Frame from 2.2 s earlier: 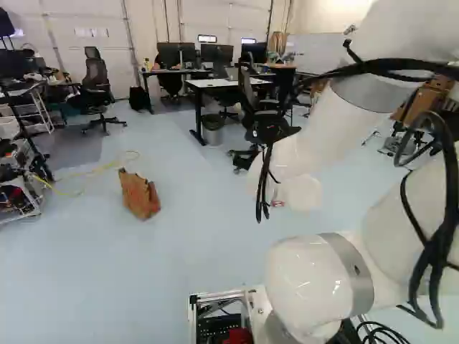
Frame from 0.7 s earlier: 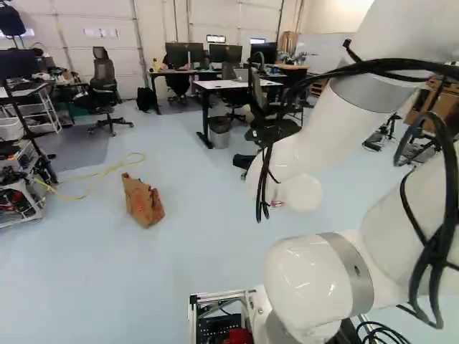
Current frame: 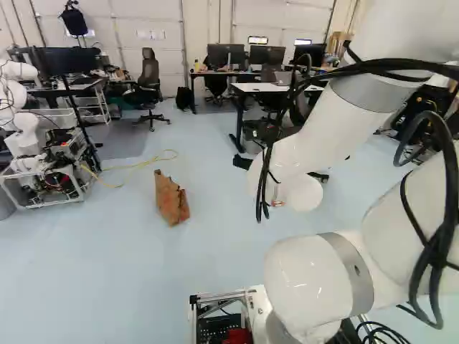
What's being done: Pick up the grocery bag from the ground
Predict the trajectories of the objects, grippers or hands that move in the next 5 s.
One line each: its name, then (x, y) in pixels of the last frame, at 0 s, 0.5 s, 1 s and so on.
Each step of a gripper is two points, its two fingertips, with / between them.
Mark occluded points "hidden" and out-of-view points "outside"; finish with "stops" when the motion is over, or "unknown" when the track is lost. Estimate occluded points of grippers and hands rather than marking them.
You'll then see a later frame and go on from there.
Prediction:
brown paper grocery bag: (171, 199) (192, 201) (213, 203) (224, 211) (228, 225) (229, 232) stops
robot's right gripper: (236, 157)/(268, 155) (236, 157)/(268, 155) (236, 157)/(268, 155) (236, 157)/(268, 155) (236, 157)/(268, 155) (235, 153)/(265, 152) (233, 149)/(262, 147) (230, 156)/(256, 155) (226, 165)/(251, 163) (224, 175)/(248, 173) (222, 182)/(245, 180)

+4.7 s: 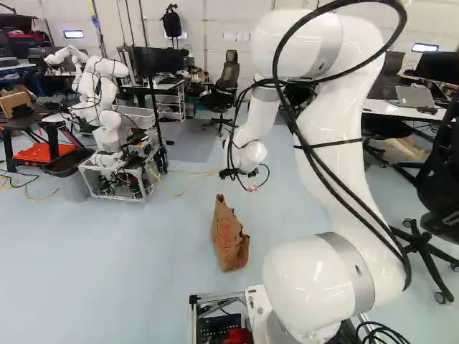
robot's right gripper: (223, 178)/(247, 176) (221, 185)/(244, 182) (220, 191)/(243, 189) (220, 199)/(242, 196) (219, 205)/(241, 202) (219, 208)/(240, 205) (219, 211)/(239, 208) (219, 214)/(239, 211) (218, 217)/(238, 214) (218, 221)/(238, 218) (220, 225)/(235, 222)

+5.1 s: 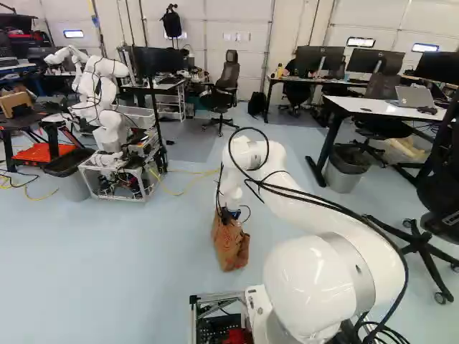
brown paper grocery bag: (230, 236) (231, 235) (231, 235) (232, 234) (233, 233) (233, 232) (234, 230) (234, 227) (235, 224) (235, 221) (236, 218)
robot's right gripper: (222, 225)/(234, 223) (228, 223)/(228, 223) (228, 221)/(229, 221) (229, 219)/(229, 219) (229, 218)/(230, 218) (230, 216)/(230, 216) (231, 214)/(231, 214) (231, 211)/(232, 211) (232, 209)/(233, 209) (233, 206)/(233, 206) (234, 203)/(234, 203)

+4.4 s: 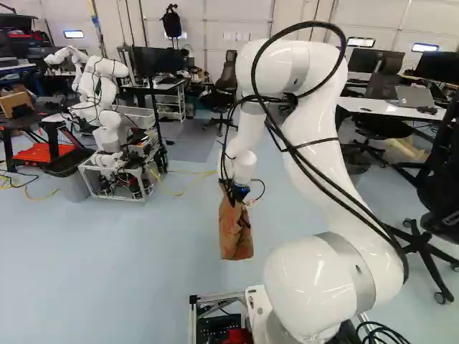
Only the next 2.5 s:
brown paper grocery bag: (235, 222) (236, 219) (236, 215) (237, 212) (238, 200) (239, 191)
robot's right gripper: (233, 207)/(233, 206) (234, 204)/(234, 204) (234, 202)/(235, 202) (235, 197)/(235, 197) (237, 188)/(237, 188) (240, 175)/(241, 175)

